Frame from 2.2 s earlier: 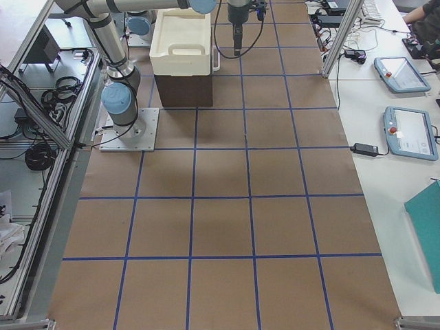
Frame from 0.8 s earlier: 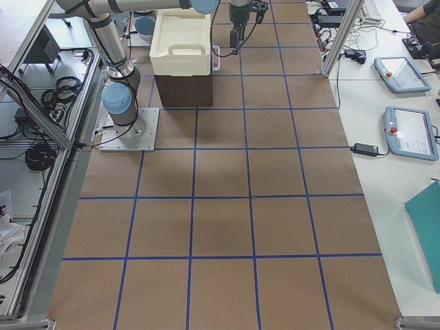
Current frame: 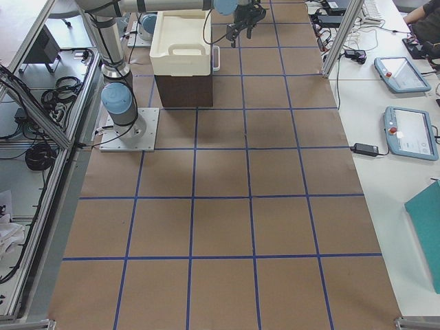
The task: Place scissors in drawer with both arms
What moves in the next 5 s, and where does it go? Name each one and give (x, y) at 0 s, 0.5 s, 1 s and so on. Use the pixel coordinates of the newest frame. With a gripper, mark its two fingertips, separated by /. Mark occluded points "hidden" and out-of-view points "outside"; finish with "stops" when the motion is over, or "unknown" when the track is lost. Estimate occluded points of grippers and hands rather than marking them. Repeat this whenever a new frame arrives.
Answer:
robot's left gripper: outside/(258, 4) (258, 4)/(259, 11) (254, 5)/(255, 13) (254, 7)/(254, 14) (254, 10)/(254, 13) (253, 9)/(254, 12) (254, 8)/(254, 10) (255, 2)/(255, 5) outside outside outside
robot's right gripper: (248, 39)/(233, 47) (245, 45)/(230, 49) (243, 50)/(227, 52) (239, 53)/(223, 53) (236, 56)/(220, 56) (234, 58)/(218, 56) (233, 58)/(217, 56) (231, 57)/(215, 55) (230, 59)/(215, 56) stops

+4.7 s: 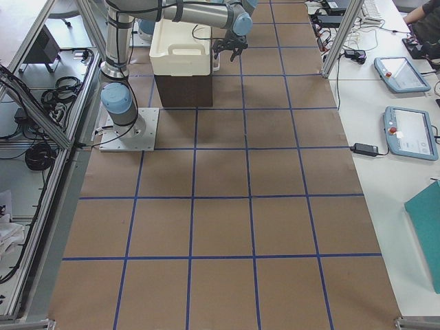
wooden drawer with white handle: (196, 63) (197, 63) (199, 63) (201, 63) (206, 63) (211, 63) (217, 63) (222, 63) (226, 64) stops
robot's left gripper: outside outside outside outside outside outside outside outside outside outside (239, 5)/(234, 5)
robot's right gripper: (230, 61)/(215, 59) (230, 61)/(216, 59) (232, 61)/(217, 60) (235, 61)/(221, 61) (241, 61)/(226, 62) (246, 59)/(232, 61) (251, 59)/(237, 62) (257, 59)/(243, 63) (261, 59)/(247, 63) (265, 58)/(251, 62) (267, 58)/(254, 63)

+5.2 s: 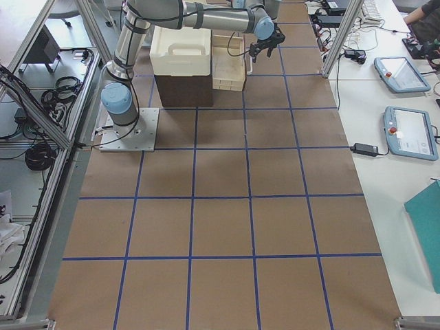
orange-handled scissors: hidden hidden hidden hidden (226, 54) (226, 58) (225, 64) stops
robot's left gripper: (238, 10)/(232, 10) (235, 15)/(230, 15) (235, 21)/(229, 21) (235, 39)/(229, 39) (231, 52)/(225, 52) (227, 57)/(221, 57) (228, 59)/(222, 59) (234, 57)/(217, 57) (241, 50)/(223, 51) (258, 22)/(241, 27) outside
robot's right gripper: (268, 57)/(254, 62) (269, 57)/(256, 63) (273, 53)/(265, 63) (272, 47)/(269, 59) (269, 43)/(271, 57) (259, 42)/(260, 56) (255, 44)/(256, 57) (249, 42)/(251, 55) (248, 42)/(249, 55) (247, 41)/(249, 54) (244, 38)/(245, 51)

